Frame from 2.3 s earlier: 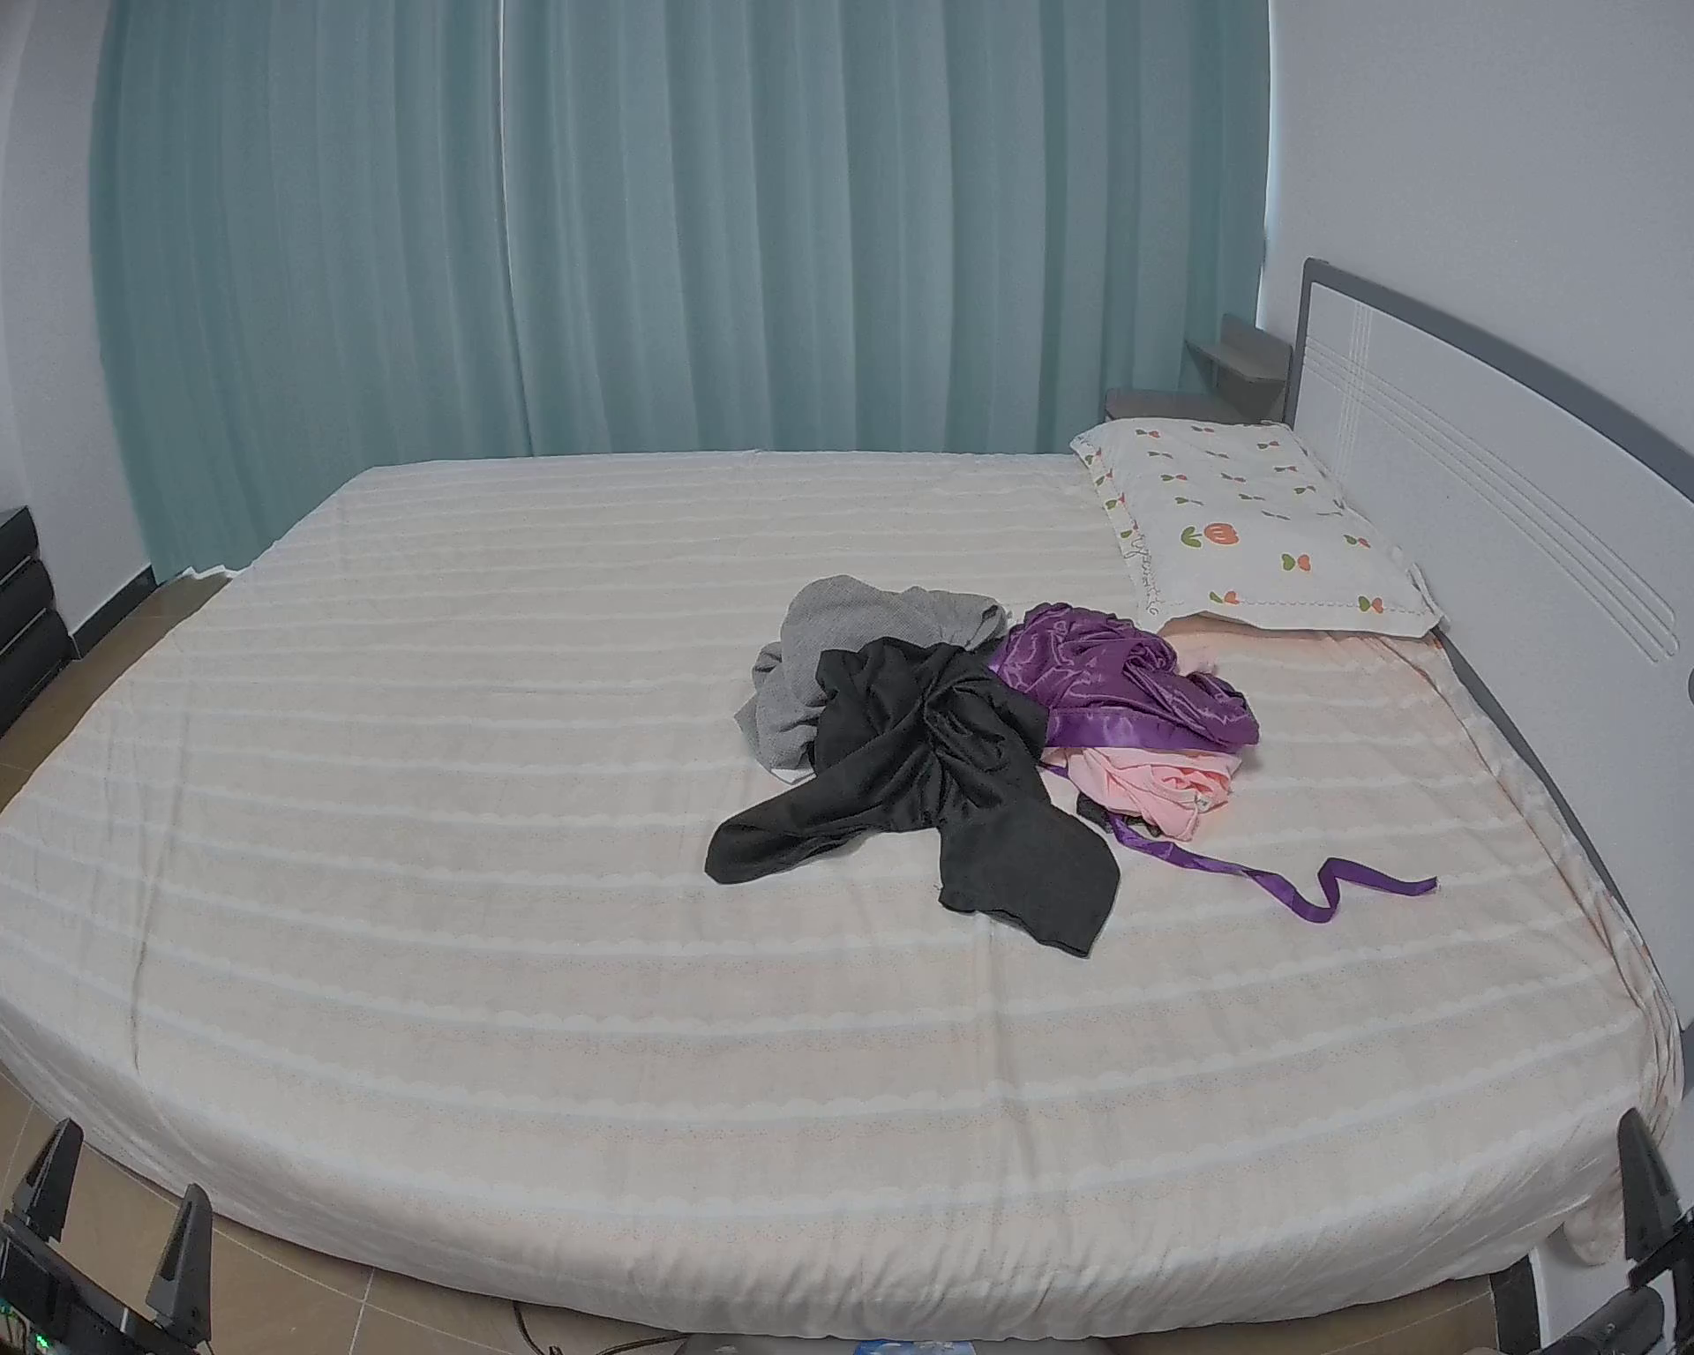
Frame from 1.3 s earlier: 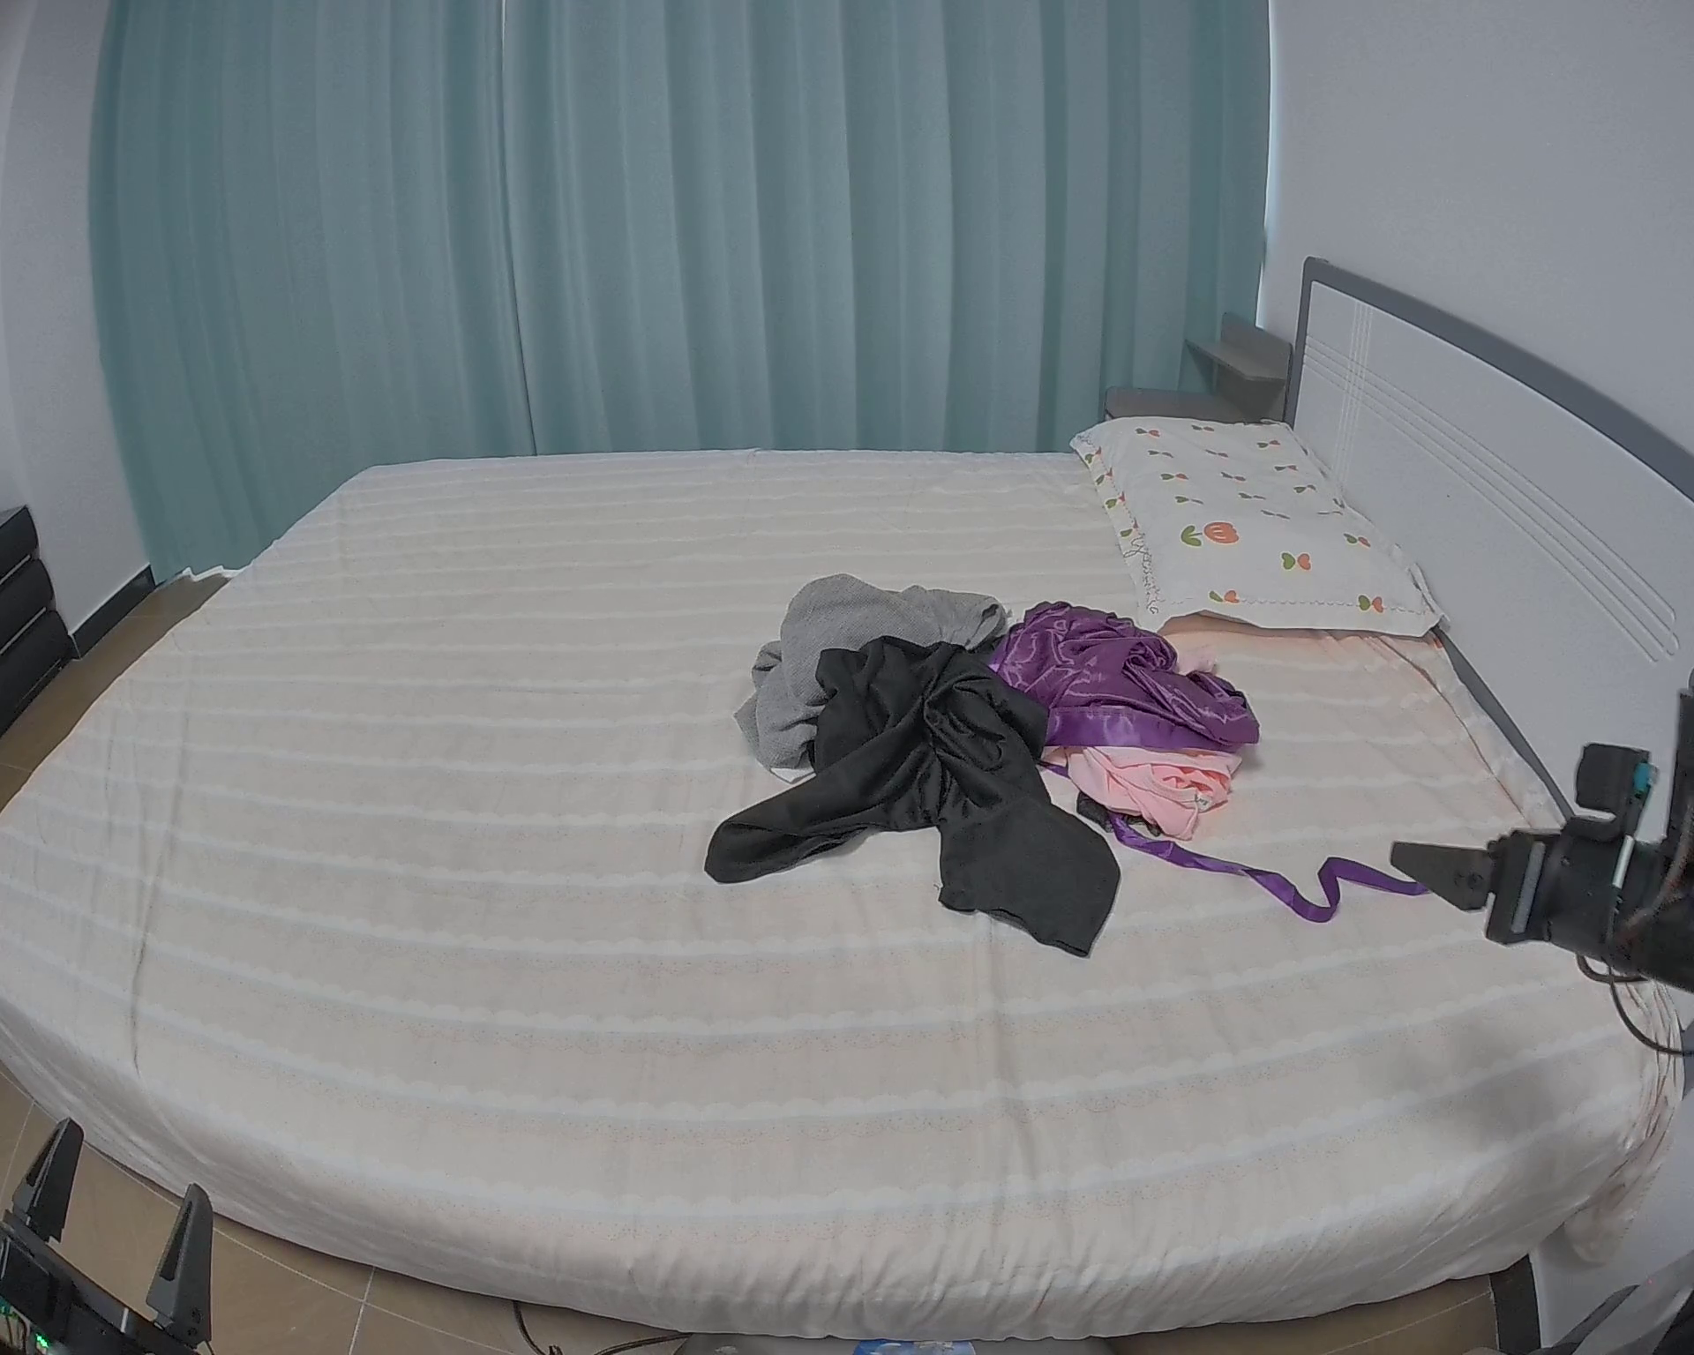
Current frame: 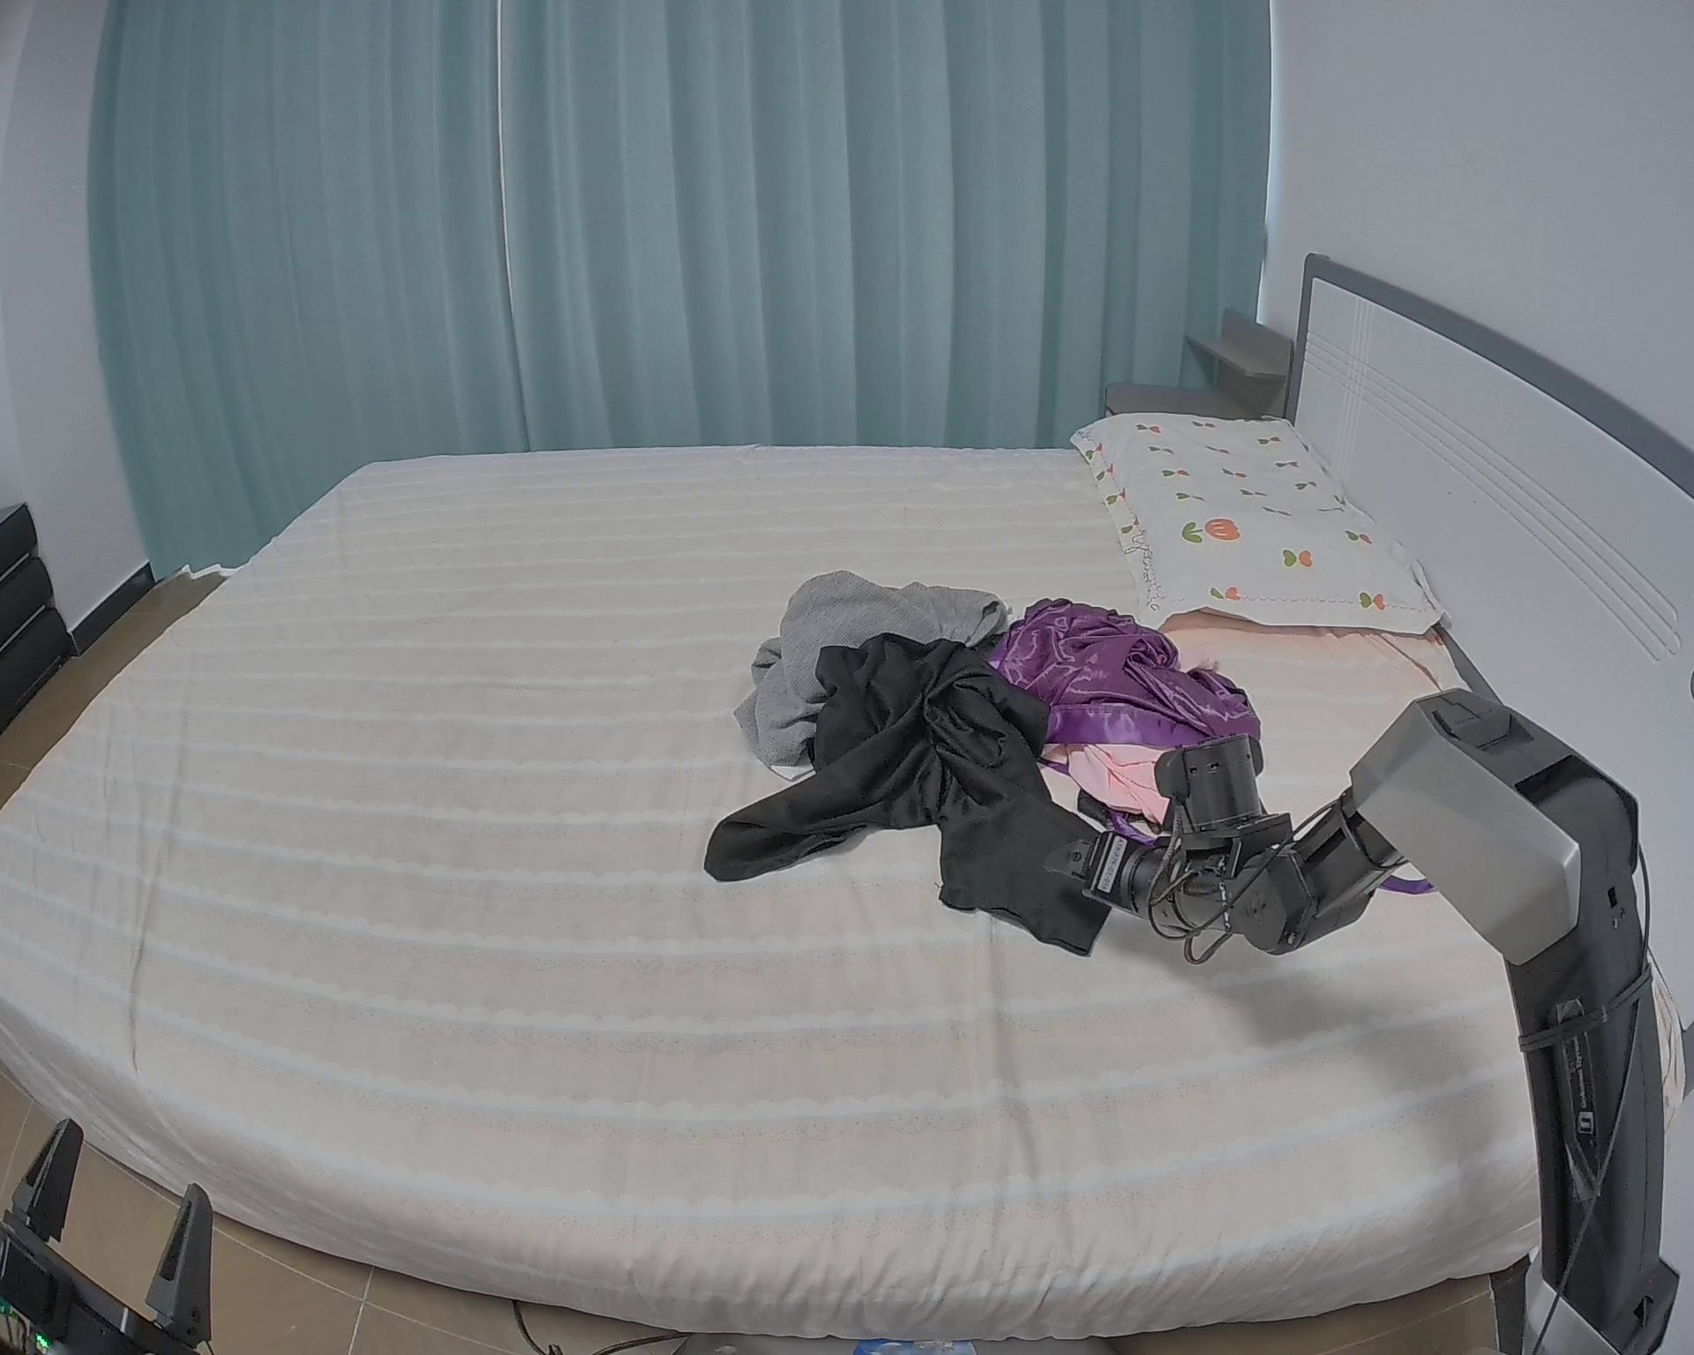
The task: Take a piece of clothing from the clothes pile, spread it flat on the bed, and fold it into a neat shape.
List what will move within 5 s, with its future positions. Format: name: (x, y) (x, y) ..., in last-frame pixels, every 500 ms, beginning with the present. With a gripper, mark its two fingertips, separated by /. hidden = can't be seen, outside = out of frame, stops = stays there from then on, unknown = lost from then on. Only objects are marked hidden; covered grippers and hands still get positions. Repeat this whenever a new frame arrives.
black T-shirt: (926, 783) (926, 782) (926, 781) (951, 791) (982, 803) (1013, 815) (1023, 818) (1023, 820) (1022, 822) (1022, 813) (1011, 790)
robot's left gripper: (80, 1127)/(199, 1191) (80, 1127)/(199, 1191) (80, 1127)/(199, 1191) (80, 1127)/(199, 1191) (80, 1127)/(200, 1192) (11, 1049)/(116, 1141) (175, 985)/(290, 1079) (423, 982)/(546, 1049) (659, 995)/(780, 1047) (772, 949)/(888, 989) (816, 956)/(822, 957)
robot's right gripper: (1054, 865)/(1143, 902) (1014, 879)/(1102, 915) (1035, 902)/(1040, 904) (1051, 903)/(1057, 906) (1093, 786)/(1098, 791) (1151, 603)/(1154, 610) (1158, 577)/(1159, 584) (1153, 578)/(1154, 585) (1151, 578)/(1152, 584) (1162, 569)/(1164, 577) (1188, 578)/(1190, 585)

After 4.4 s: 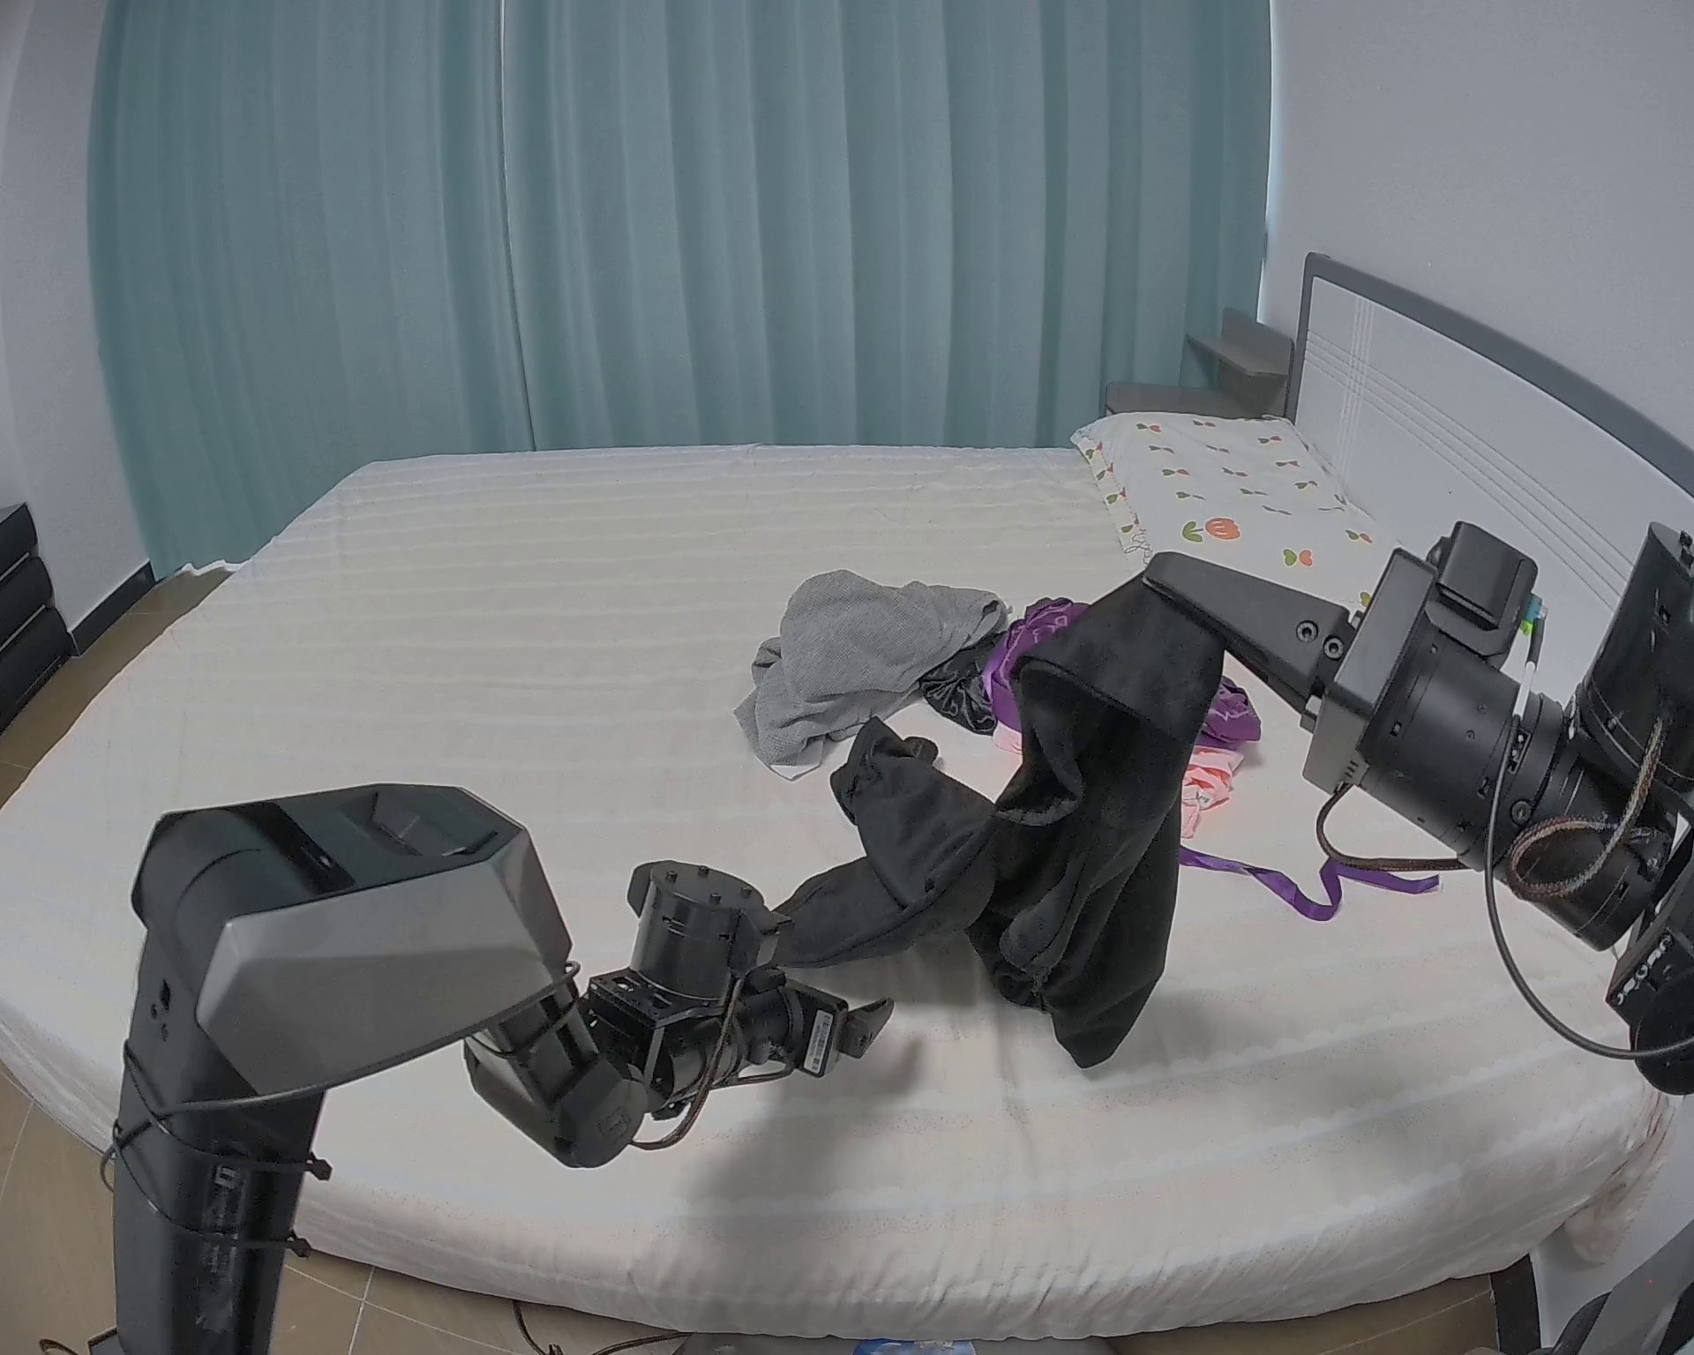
black T-shirt: (1024, 818) (1013, 794) (1002, 771) (977, 798) (932, 900) (922, 892) (916, 884) (923, 880) (945, 886) (974, 902) (998, 913)
robot's left gripper: (761, 961)/(878, 1005) (831, 961)/(840, 963) (704, 817)/(710, 817) (549, 601)/(555, 597) (605, 797)/(611, 792) (630, 879)/(636, 874) (633, 878)/(639, 874) (637, 864)/(643, 859) (631, 850)/(637, 845) stops
robot's right gripper: (1158, 571)/(1160, 578) (1179, 570)/(1181, 578) (1213, 578)/(1216, 585) (1247, 459)/(1251, 464) (1192, 748)/(1196, 751) (1175, 800)/(1179, 803) (1172, 803)/(1177, 806) (1175, 797)/(1180, 800) (1185, 780)/(1189, 783) (1189, 769)/(1193, 773) (1199, 762)/(1203, 765)

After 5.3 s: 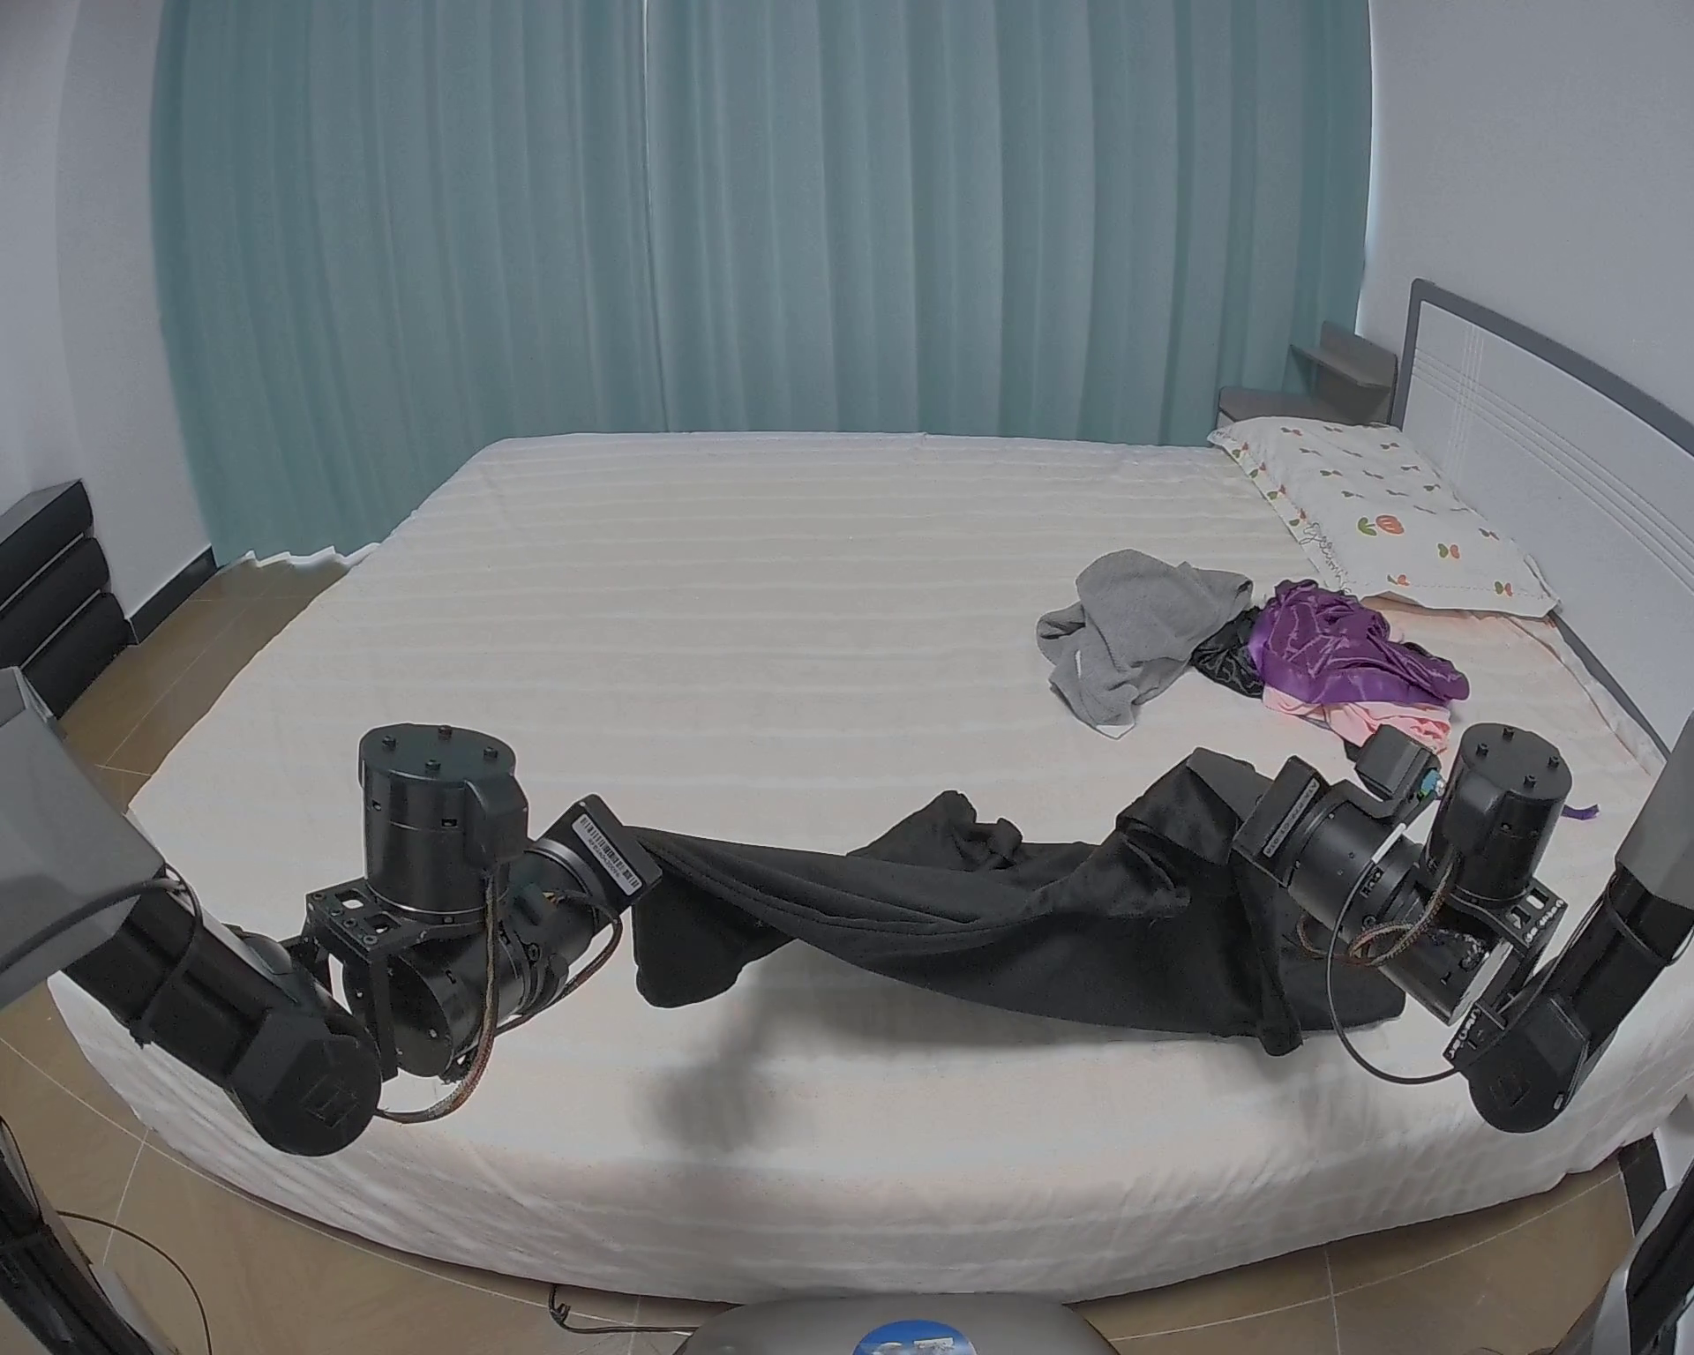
black T-shirt: (1006, 916) (990, 924) (974, 933) (965, 908) (975, 776) (937, 754) (926, 868) (924, 940) (908, 979) stops
robot's left gripper: (626, 849)/(632, 845) (605, 845)/(611, 840) (585, 889)/(591, 885) (523, 891)/(528, 886) (467, 608)/(473, 601) (552, 551)/(558, 544) (626, 623)/(632, 617) (661, 733)/(666, 728) (629, 858)/(709, 783) (566, 822)/(635, 738) (560, 931)/(634, 847)
robot's right gripper: (1199, 761)/(1203, 764) (1190, 760)/(1194, 763) (1207, 810)/(1211, 813) (1321, 772)/(1324, 776) (1461, 433)/(1463, 440) (1334, 402)/(1338, 407) (1234, 509)/(1239, 513) (1176, 644)/(1181, 647) (1112, 740)/(1184, 784) (1167, 702)/(1229, 768) (1157, 792)/(1224, 856)

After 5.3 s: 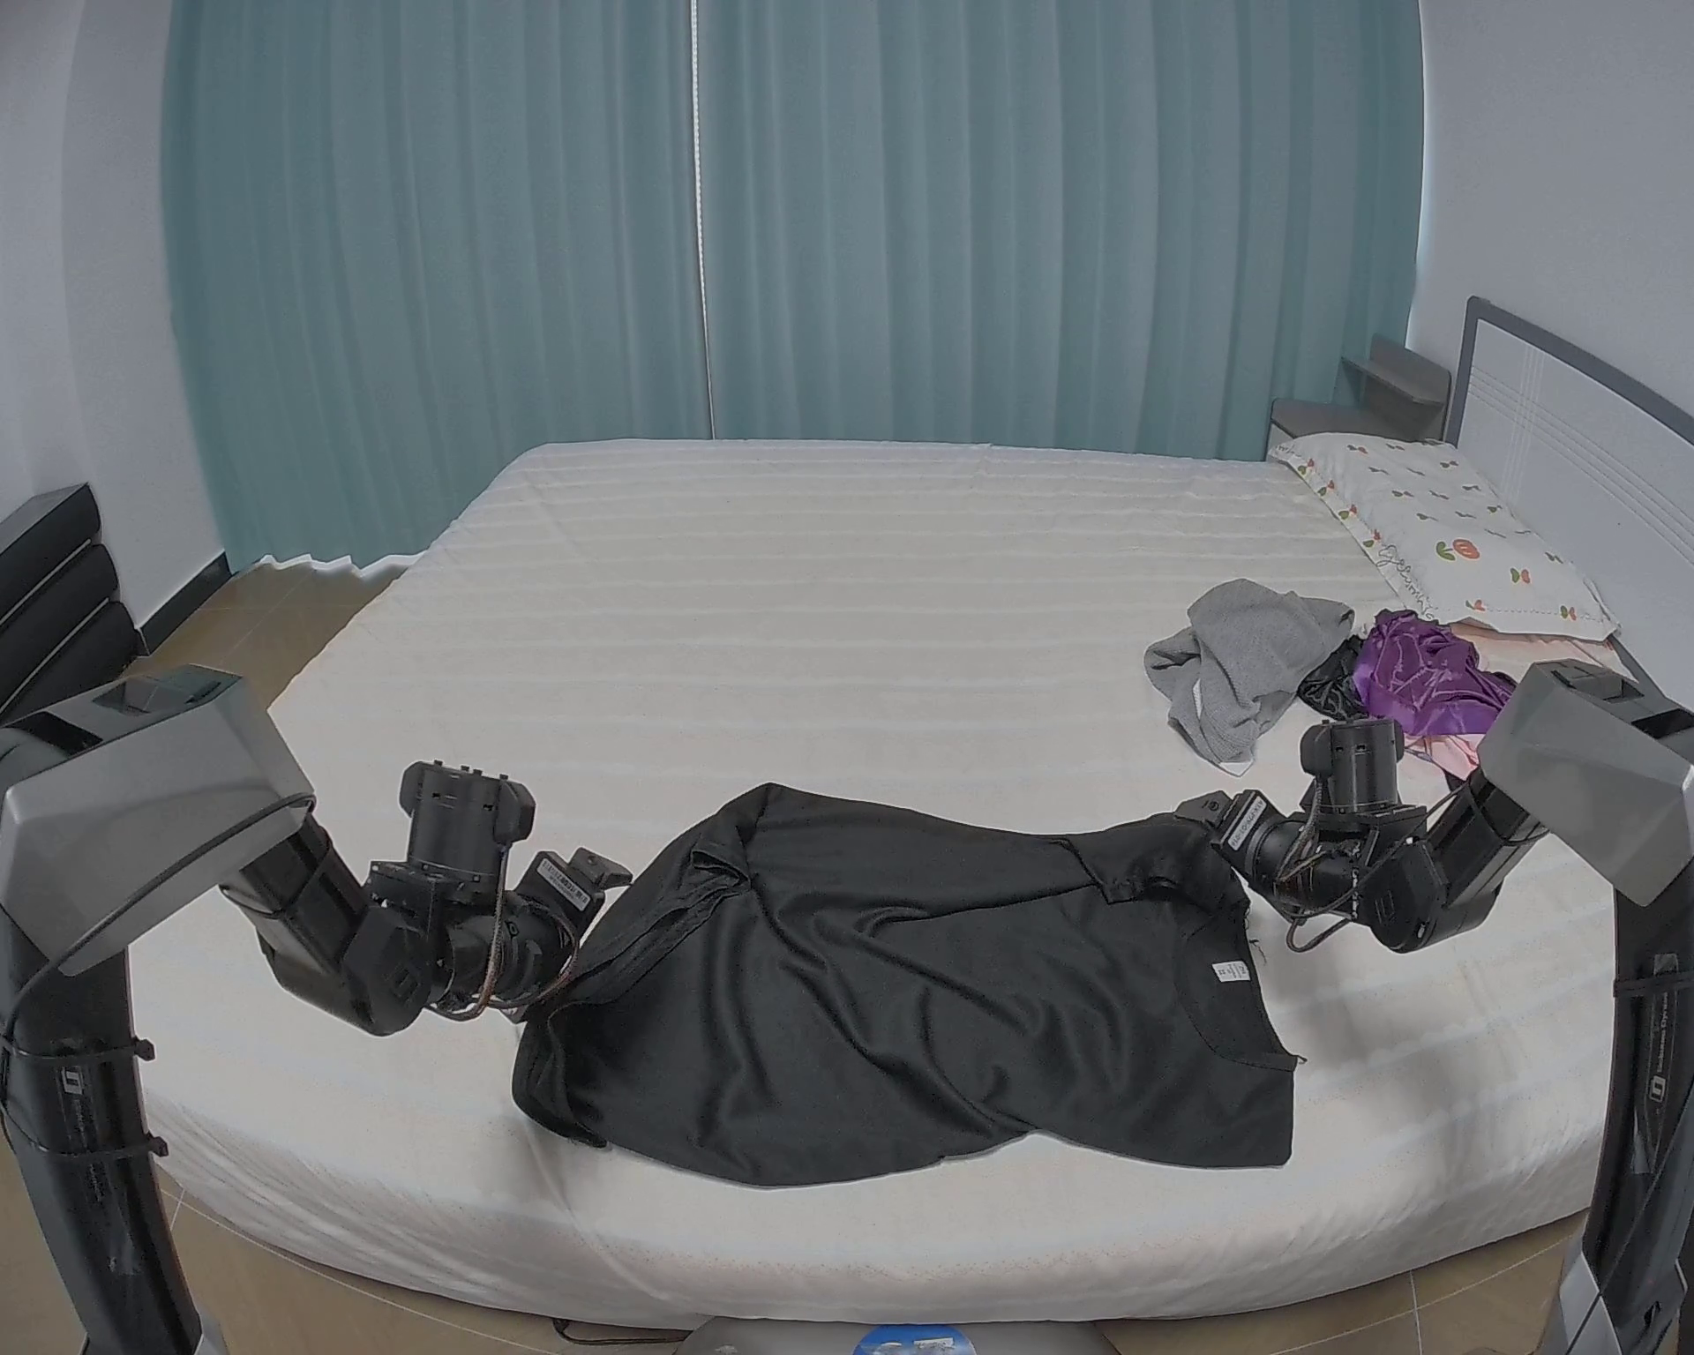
black T-shirt: (905, 987) (905, 987) (905, 987) (914, 975) (920, 968) (918, 971) (918, 971) (917, 959) (911, 945) (873, 941) (849, 943)
robot's left gripper: (558, 979)/(622, 881) (555, 1006)/(614, 903) (555, 1010)/(613, 908) (556, 1011)/(613, 909) (555, 1013)/(612, 910) (555, 1014)/(612, 911) (552, 1017)/(608, 914) (545, 1030)/(603, 926) (555, 1033)/(613, 927) (560, 1029)/(621, 924) (498, 1004)/(576, 920)
robot's right gripper: (1183, 817)/(1252, 884) (1181, 859)/(1255, 925) (1134, 850)/(1210, 912) (1157, 800)/(1161, 804) (1134, 688)/(1139, 693) (1105, 748)/(1172, 805) (1140, 820)/(1212, 879) (1210, 913)/(1269, 980) (1223, 971)/(1277, 1041) stops

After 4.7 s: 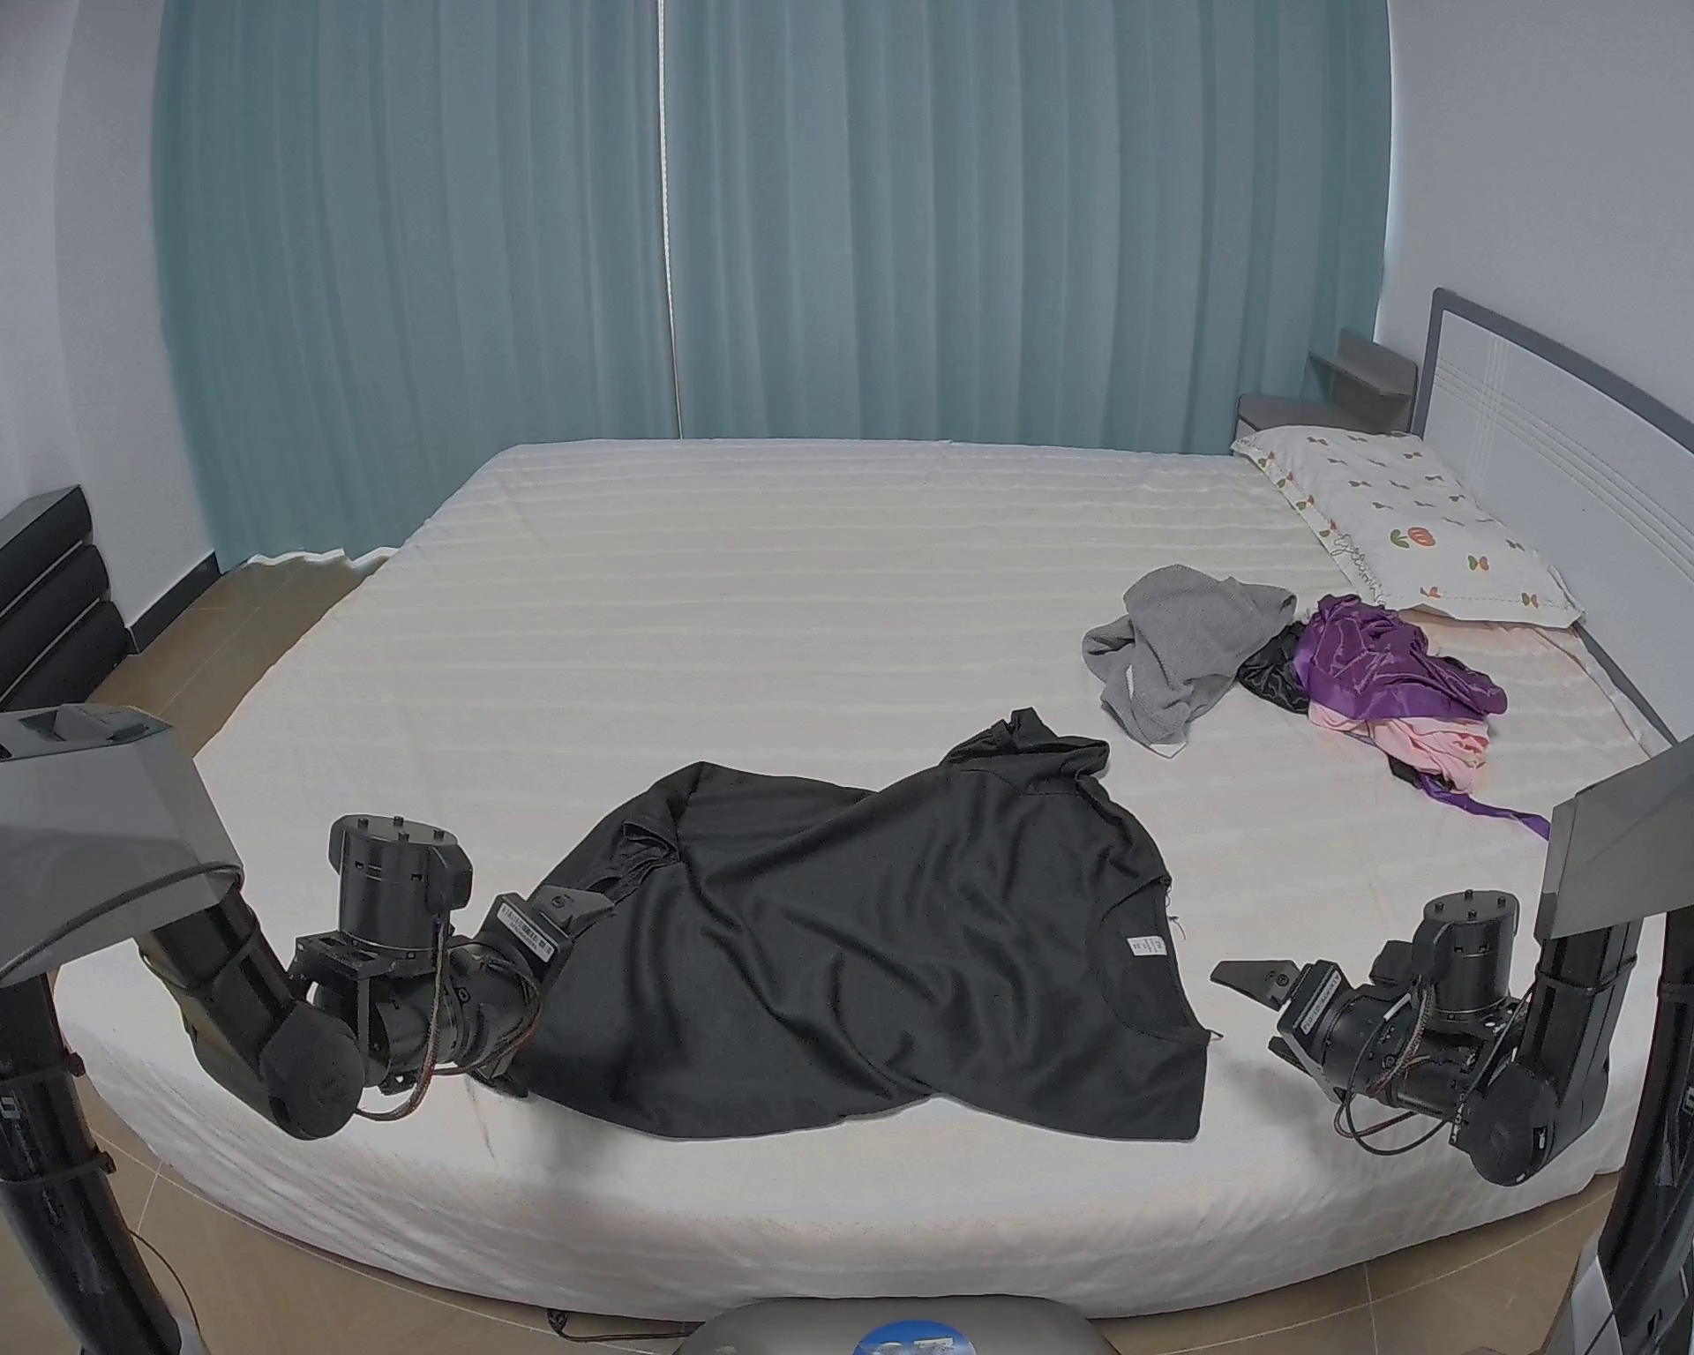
black T-shirt: (850, 942) (849, 944) (848, 946) (847, 947) (839, 947) (839, 942) (836, 945) (836, 945) (835, 943) (829, 932) (823, 919)
robot's left gripper: (544, 1014)/(604, 911) (467, 1019)/(555, 949) (433, 1044)/(526, 985) (447, 1026)/(453, 1023) (407, 992)/(412, 988) (382, 940)/(387, 936) (410, 967)/(415, 963) (395, 1011)/(469, 943) (386, 1004)/(455, 928) (400, 1022)/(473, 950) (421, 1043)/(499, 975)
robot's right gripper: (1218, 973)/(1273, 1042) (1212, 974)/(1268, 1042) (1210, 984)/(1266, 1050) (1211, 983)/(1266, 1049) (1212, 981)/(1267, 1048) (1208, 981)/(1264, 1047) (1199, 988)/(1256, 1053) (1161, 1024)/(1230, 1072) (1167, 1051)/(1177, 1055) (1170, 924)/(1174, 927) (1163, 821)/(1167, 824)

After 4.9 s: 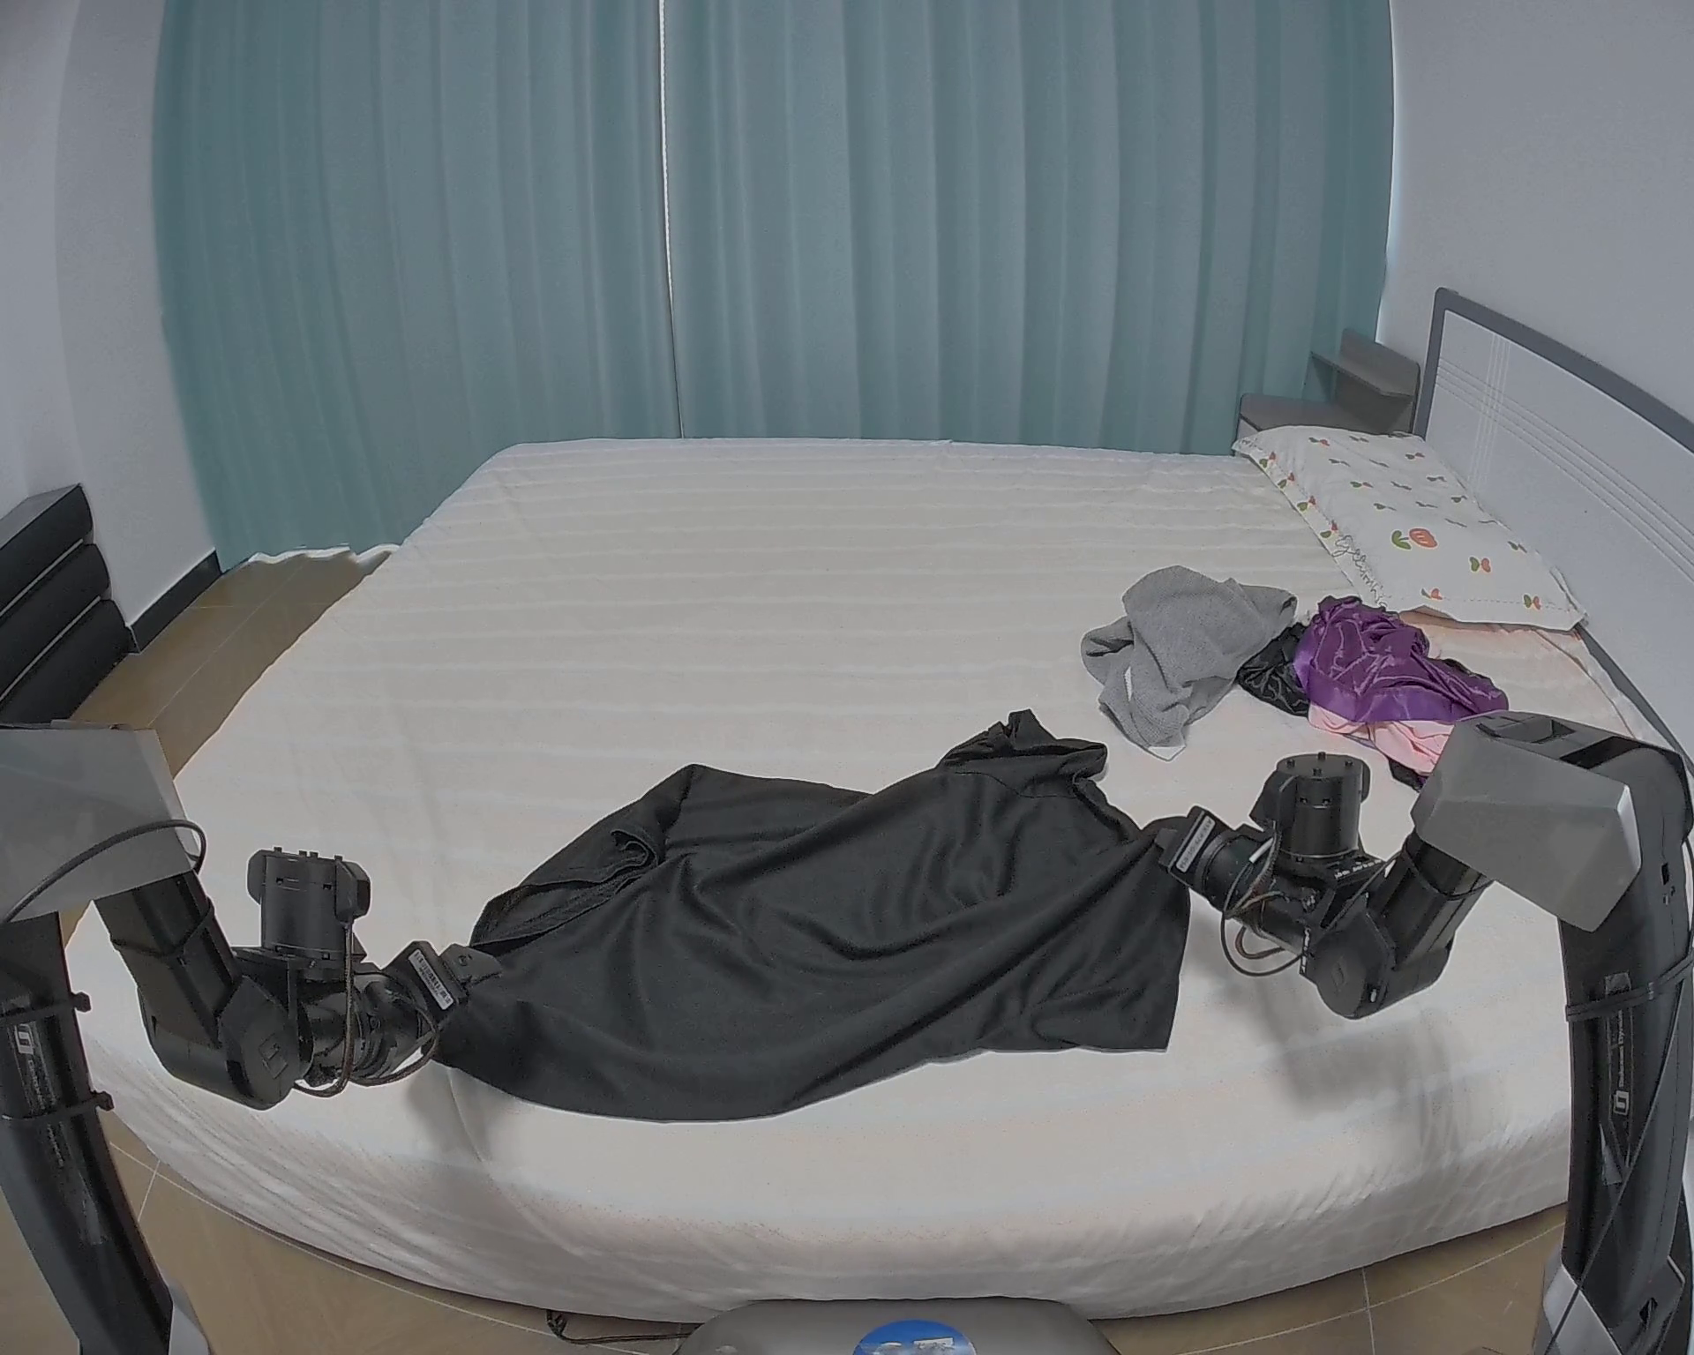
black T-shirt: (823, 921) (821, 913) (821, 913) (821, 913) (828, 919) (836, 925) (844, 932) (855, 938) (856, 949) (860, 970) (862, 991)
robot's left gripper: (418, 1039)/(496, 971) (431, 1054)/(511, 989) (437, 1065)/(519, 1002) (439, 1071)/(520, 1008) (439, 1070)/(520, 1007) (439, 1073)/(521, 1010) (451, 1080)/(536, 1020) (479, 1079)/(544, 1043) (480, 1056)/(486, 1053) (429, 1097)/(436, 1095) (432, 1113)/(438, 1112)
robot's right gripper: (1165, 839)/(1169, 842) (1155, 789)/(1159, 792) (1124, 800)/(1193, 852) (1125, 910)/(1201, 948) (1091, 949)/(1159, 977) (1146, 966)/(1150, 968) (1214, 978)/(1218, 981) (1231, 997)/(1235, 1000) (1244, 1018)/(1249, 1020) (1261, 1104)/(1266, 1106) (1244, 1168)/(1260, 1169)

